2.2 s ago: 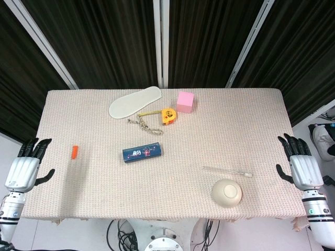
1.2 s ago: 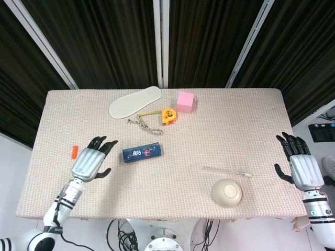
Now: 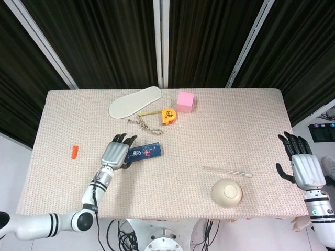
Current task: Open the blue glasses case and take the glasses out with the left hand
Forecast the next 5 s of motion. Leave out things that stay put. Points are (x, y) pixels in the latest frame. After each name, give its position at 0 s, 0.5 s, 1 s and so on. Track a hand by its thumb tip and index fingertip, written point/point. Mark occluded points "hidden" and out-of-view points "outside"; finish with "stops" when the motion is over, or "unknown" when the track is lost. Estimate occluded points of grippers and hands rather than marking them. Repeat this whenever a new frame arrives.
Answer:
blue glasses case: (142, 153) (142, 153) (142, 153) (142, 153) (142, 152) (142, 152) (143, 151) (144, 150) (147, 151) (149, 153) (151, 154)
left robot hand: (130, 163)/(137, 136) (132, 162)/(139, 135) (131, 162)/(137, 139) (131, 161)/(136, 141) (131, 161)/(136, 142) (131, 160)/(135, 144) (132, 160)/(135, 145) (134, 159)/(134, 149) (135, 157)/(135, 152) (137, 156)/(137, 151) (137, 155)/(139, 149)

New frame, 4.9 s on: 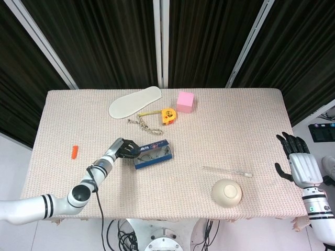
blue glasses case: (152, 154) (149, 151) (149, 149) (148, 145) (148, 144) (149, 144) (149, 145) (147, 148) stops
left robot hand: (138, 155)/(139, 150) (133, 154)/(137, 146) (136, 134)/(138, 124) (133, 141)/(137, 128) (129, 159)/(137, 145) (128, 169)/(139, 155) (129, 174)/(141, 160) (131, 184)/(144, 167) (139, 174)/(152, 156) (155, 166)/(168, 150) (161, 161)/(174, 145)

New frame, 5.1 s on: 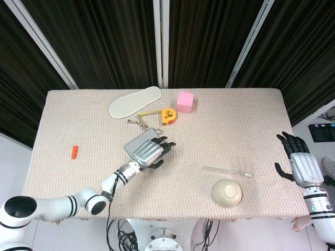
blue glasses case: (147, 148) (147, 149) (140, 148) (126, 145) (120, 146) (118, 149) (116, 154) (119, 160) (120, 163) stops
wire-rimmed glasses: hidden hidden hidden hidden (128, 145) (122, 144) (119, 147) (117, 152) stops
braided rope: (146, 125) (146, 125) (146, 125) (144, 125) (138, 126) (133, 126) stops
left robot hand: (163, 161)/(175, 144) (165, 165)/(181, 151) (155, 156)/(170, 139) (143, 145)/(153, 127) (135, 139)/(142, 120) (130, 137)/(133, 118) (123, 140)/(126, 120) (116, 147)/(119, 127) (117, 150)/(120, 129) (117, 151)/(119, 133) (116, 153)/(114, 140)
right robot hand: (276, 163)/(277, 135) (276, 163)/(277, 135) (275, 163)/(276, 135) (274, 164)/(275, 136) (273, 163)/(274, 135) (273, 163)/(274, 135) (273, 163)/(273, 135) (272, 163)/(272, 136) stops

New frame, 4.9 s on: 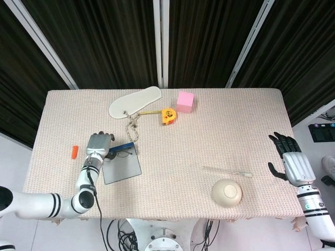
blue glasses case: (120, 163) (120, 163) (120, 162) (122, 160) (122, 159) (120, 156) (119, 154) (116, 154) stops
wire-rimmed glasses: (117, 155) (117, 155) (117, 154) (118, 152) (119, 150) (119, 149) (116, 157) (111, 166) stops
left robot hand: (115, 152)/(114, 139) (117, 154)/(115, 142) (117, 152)/(115, 144) (117, 150)/(115, 143) (118, 148)/(117, 141) (118, 145)/(119, 137) (119, 144)/(120, 135) (116, 143)/(118, 132) (115, 147)/(118, 130) (116, 156)/(120, 135) (108, 167)/(113, 146)

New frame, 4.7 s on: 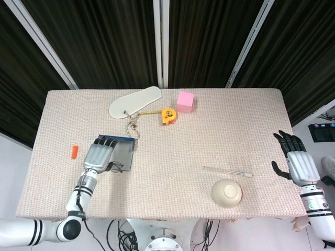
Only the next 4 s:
wire-rimmed glasses: (109, 166) (109, 166) (109, 166) (108, 169) (107, 171) (116, 174) (130, 183) (134, 186) (134, 186)
left robot hand: (111, 163)/(117, 141) (106, 168)/(111, 149) (105, 169)/(109, 152) (106, 169)/(109, 155) (107, 168)/(109, 157) (117, 171)/(119, 160) (131, 179)/(136, 169) (133, 183)/(142, 166) (113, 172)/(120, 148)

